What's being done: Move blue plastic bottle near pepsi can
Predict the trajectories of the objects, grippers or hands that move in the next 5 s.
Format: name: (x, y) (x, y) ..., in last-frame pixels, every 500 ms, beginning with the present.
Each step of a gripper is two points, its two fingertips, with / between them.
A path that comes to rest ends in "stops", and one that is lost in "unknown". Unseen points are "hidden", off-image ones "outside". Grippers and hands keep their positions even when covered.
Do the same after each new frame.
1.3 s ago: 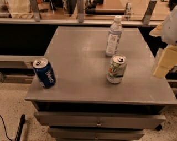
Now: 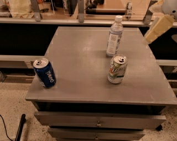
clear plastic bottle with blue label: (114, 37) (114, 37) (114, 37) (114, 37) (114, 37) (114, 37) (114, 37) (114, 37) (112, 36) (109, 34) (106, 32)
robot gripper with yellow fingers: (145, 43)/(150, 9) (128, 29)/(136, 5) (117, 26)/(128, 7) (112, 30)/(123, 11) (110, 35)/(122, 14) (110, 42)/(120, 20) (109, 45)/(118, 23) (108, 41)/(114, 27) (106, 39)/(111, 27) (104, 37)/(109, 25) (101, 36)/(106, 23)

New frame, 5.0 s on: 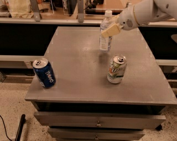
clear plastic bottle with blue label: (106, 32) (96, 28) (83, 30) (71, 35) (63, 40) (58, 46) (56, 52) (55, 51) (54, 51) (55, 52) (56, 53)
robot gripper with yellow fingers: (101, 36)/(106, 23) (90, 31)/(95, 19) (78, 32)/(82, 20) (66, 38)/(69, 24) (59, 44)/(61, 29) (55, 52)/(56, 35) (54, 57)/(53, 39) (52, 57)/(52, 39) (51, 56)/(50, 39) (62, 58)/(59, 32) (73, 59)/(68, 25)

